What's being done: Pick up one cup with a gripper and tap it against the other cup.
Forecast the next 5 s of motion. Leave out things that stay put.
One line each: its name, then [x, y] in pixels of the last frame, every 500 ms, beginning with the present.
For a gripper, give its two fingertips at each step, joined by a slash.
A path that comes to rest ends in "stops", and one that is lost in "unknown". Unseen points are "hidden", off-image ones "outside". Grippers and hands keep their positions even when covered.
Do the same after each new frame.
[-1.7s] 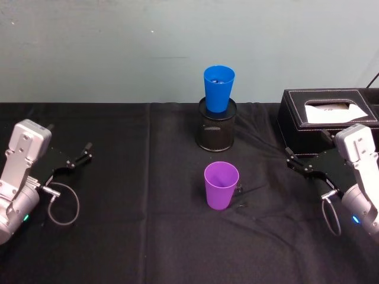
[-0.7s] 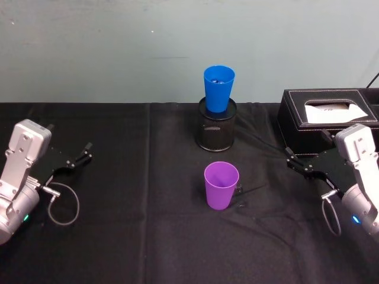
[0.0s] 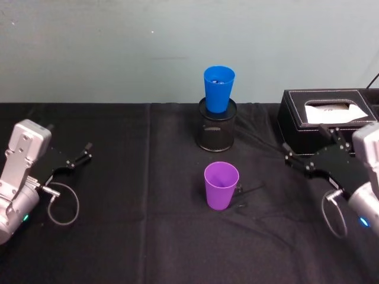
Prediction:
purple plastic cup: [221, 185] [221, 185] [221, 185] [221, 185] [221, 185] [221, 185] [221, 185] [221, 184] [221, 183] [223, 178] [230, 155]
robot's right gripper: [286, 146]/[320, 127] [263, 210]/[288, 182] [241, 208]/[264, 179] [226, 202]/[248, 175] [216, 196]/[238, 170] [211, 190]/[233, 164] [204, 187]/[227, 162] [203, 184]/[226, 160] [205, 181]/[223, 162] [207, 178]/[224, 159] [214, 149]/[233, 130]

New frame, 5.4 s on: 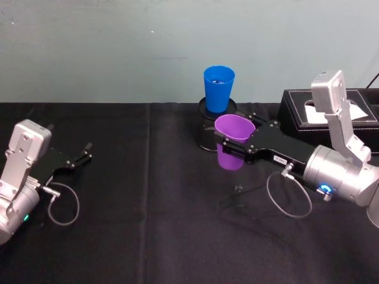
purple plastic cup: [233, 141] [233, 138] [233, 138] [233, 138] [233, 138] [227, 137] [219, 126] [215, 116] [215, 109] [216, 105] [216, 104]
robot's right gripper: [216, 135]/[235, 116] [216, 132]/[235, 114] [216, 132]/[235, 114] [216, 132]/[235, 114] [216, 132]/[235, 114] [210, 132]/[229, 114] [200, 120]/[219, 104] [198, 110]/[218, 96] [200, 100]/[220, 87] [200, 96]/[220, 83] [199, 96]/[219, 83]

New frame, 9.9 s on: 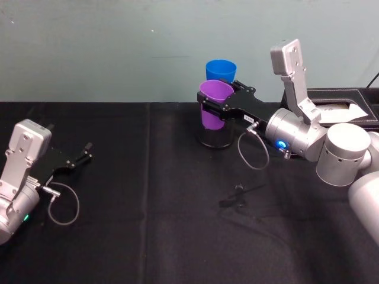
purple plastic cup: [216, 104] [216, 104] [213, 111] [211, 123] [211, 133] [211, 145] [213, 153] [216, 163] [218, 170] [217, 175] [216, 179]
robot's right gripper: [200, 96]/[219, 83] [200, 96]/[219, 83] [198, 104]/[217, 90] [193, 119]/[212, 104] [195, 127]/[214, 111] [195, 140]/[213, 122] [196, 149]/[214, 131] [199, 160]/[217, 141] [202, 167]/[220, 148] [200, 174]/[218, 155] [200, 178]/[218, 159]

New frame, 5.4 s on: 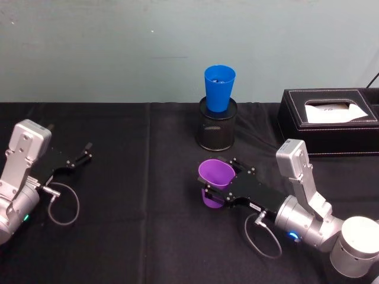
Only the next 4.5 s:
robot's right gripper: [200, 180]/[218, 161] [199, 182]/[217, 163] [199, 182]/[218, 162] [197, 185]/[221, 160] [195, 174]/[220, 148] [226, 139]/[256, 120] [246, 147]/[278, 133] stops

